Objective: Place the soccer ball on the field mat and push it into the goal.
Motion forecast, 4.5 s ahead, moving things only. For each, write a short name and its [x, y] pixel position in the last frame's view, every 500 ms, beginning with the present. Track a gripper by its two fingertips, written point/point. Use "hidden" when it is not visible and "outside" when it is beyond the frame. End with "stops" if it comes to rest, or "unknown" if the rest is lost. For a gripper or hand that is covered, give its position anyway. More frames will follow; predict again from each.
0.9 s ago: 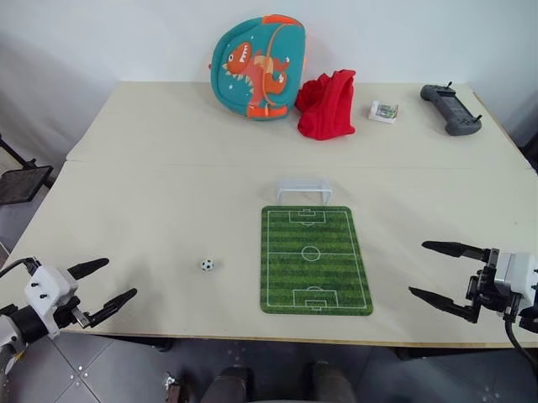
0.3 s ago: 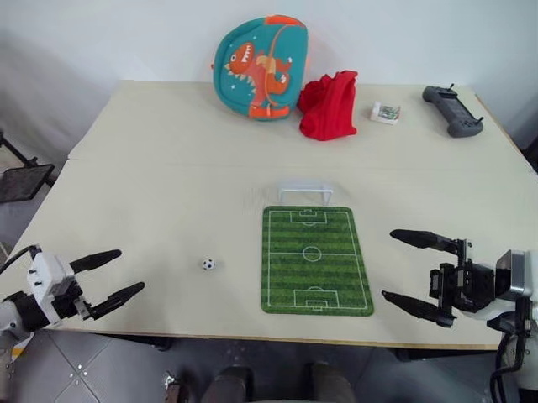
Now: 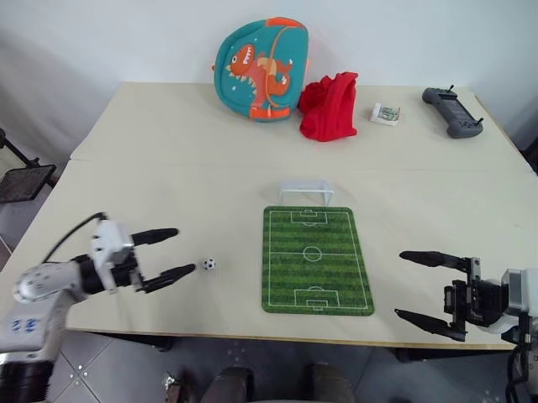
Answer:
small soccer ball: [209, 264] [210, 264] [231, 263] [295, 287] [320, 300] [319, 299] [320, 298] [321, 298] [321, 289] [316, 262]
left gripper: [178, 231]/[195, 267] [207, 250]/[215, 270] [238, 255]/[241, 269] [302, 279]/[305, 295] [326, 292]/[330, 311] [326, 290]/[331, 319] [299, 287]/[304, 312] [310, 302]/[313, 314] [329, 299]/[331, 305] [325, 268]/[328, 273]
right gripper: [399, 254]/[394, 310] [402, 259]/[395, 314] [409, 253]/[400, 307] [428, 266]/[427, 322] [429, 275]/[432, 332] [423, 279]/[426, 337] [419, 278]/[420, 336] [430, 278]/[426, 331] [441, 283]/[434, 332] [442, 287]/[434, 337]

